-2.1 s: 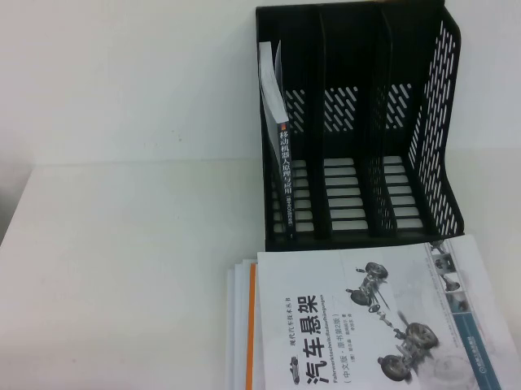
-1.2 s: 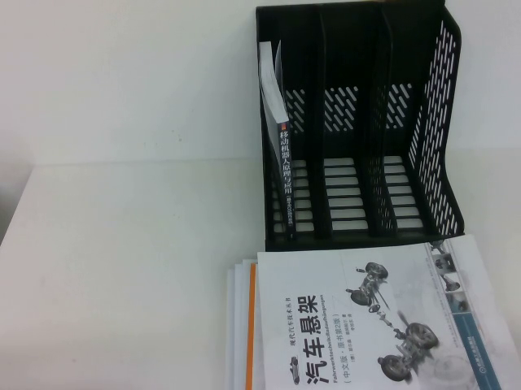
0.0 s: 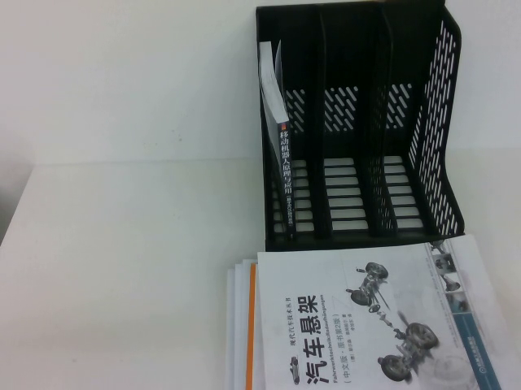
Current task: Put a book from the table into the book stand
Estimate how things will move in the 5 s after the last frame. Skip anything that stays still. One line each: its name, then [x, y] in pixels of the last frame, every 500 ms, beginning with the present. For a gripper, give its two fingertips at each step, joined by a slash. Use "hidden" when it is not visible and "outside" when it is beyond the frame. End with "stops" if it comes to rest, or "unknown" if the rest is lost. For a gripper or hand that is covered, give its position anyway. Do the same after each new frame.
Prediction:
white book with car suspension cover: [381, 328] [381, 328] [381, 328] [381, 328] [359, 328] [326, 328] [305, 327] [300, 327] stops
robot's left gripper: outside outside [96, 301]/[96, 301] [156, 329]/[156, 329] [157, 317]/[157, 317] [170, 314]/[173, 312] [180, 321]/[202, 295] [178, 334]/[191, 303] [185, 333]/[196, 302] [223, 344]/[239, 315] [192, 344]/[208, 315]
robot's right gripper: outside outside outside outside [475, 307]/[475, 307] [444, 307]/[444, 307] [418, 308]/[418, 308] [415, 306]/[416, 306] stops

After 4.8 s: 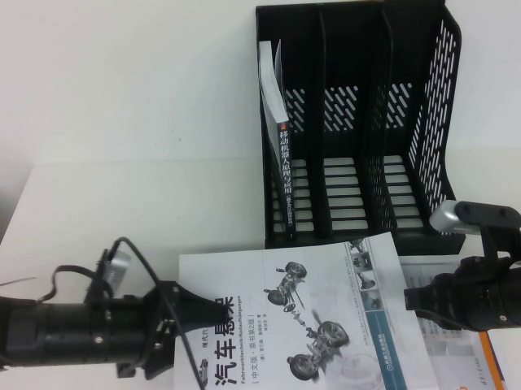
robot's left gripper: [213, 343]/[230, 314] [194, 350]/[207, 317] [201, 357]/[211, 321] [230, 379]/[242, 344] [241, 383]/[251, 354] [240, 383]/[250, 353] [240, 383]/[251, 353] [240, 383]/[251, 353] [235, 381]/[247, 348] [210, 347]/[219, 314] [210, 351]/[220, 318]
robot's right gripper: [412, 308]/[412, 308] [412, 309]/[412, 309] [412, 309]/[412, 309] [412, 309]/[412, 309] [412, 309]/[412, 309] [412, 309]/[412, 309] [414, 305]/[414, 305] [413, 322]/[413, 322] stops

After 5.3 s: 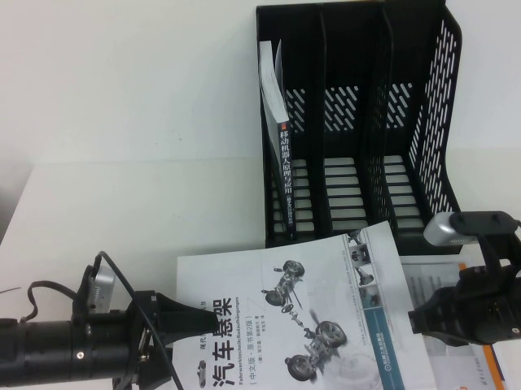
white book with car suspension cover: [298, 327] [298, 327] [298, 327] [298, 324] [302, 299] [313, 194] [325, 88] [341, 13] [344, 59] [314, 79] [312, 69]
robot's left gripper: [208, 354]/[219, 322] [216, 358]/[227, 325] [226, 364]/[236, 340] [234, 351]/[237, 343] [231, 332]/[234, 325] [216, 258]/[220, 252] [188, 80]/[194, 72] outside [279, 53]/[289, 48] [264, 56]/[274, 51] [265, 33]/[276, 30]
robot's right gripper: [412, 324]/[412, 324] [412, 324]/[412, 324] [412, 324]/[412, 324] [412, 323]/[412, 323] [431, 282]/[431, 282] [475, 245]/[475, 245] [485, 244]/[485, 244] [502, 215]/[502, 215] [509, 213]/[509, 213] [513, 213]/[513, 213] [513, 216]/[513, 216]

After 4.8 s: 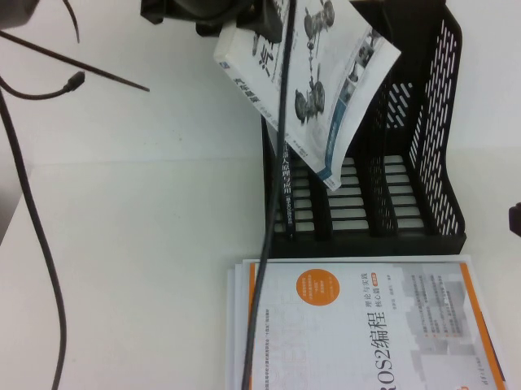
white book with car suspension cover: [308, 69] [307, 66] [303, 68] [318, 86] [333, 103] [341, 121] [341, 136] [345, 138] [342, 139] [340, 128] [340, 126]
robot's left gripper: [257, 33]/[268, 30] [264, 34]/[276, 31] [256, 17]/[268, 12] [313, 50]/[326, 48] [314, 74]/[326, 72] [322, 88]/[333, 87] [327, 106]/[337, 105] [336, 112]/[347, 111] [332, 116]/[345, 115] [318, 91]/[352, 88] outside
robot's right gripper: [512, 216]/[512, 216] [510, 224]/[510, 224] [509, 226]/[509, 226] [509, 226]/[509, 226] [508, 227]/[508, 227] [506, 228]/[506, 228] [505, 231]/[505, 231] [504, 232]/[504, 232] [502, 238]/[502, 238] [511, 236]/[511, 236] outside

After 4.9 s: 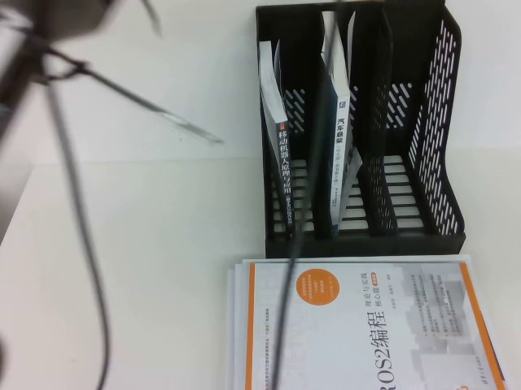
robot's left gripper: outside outside outside [148, 21]/[149, 21] [150, 42]/[150, 43] [143, 74]/[143, 74] [103, 138]/[104, 138] [18, 338]/[19, 338] outside outside outside

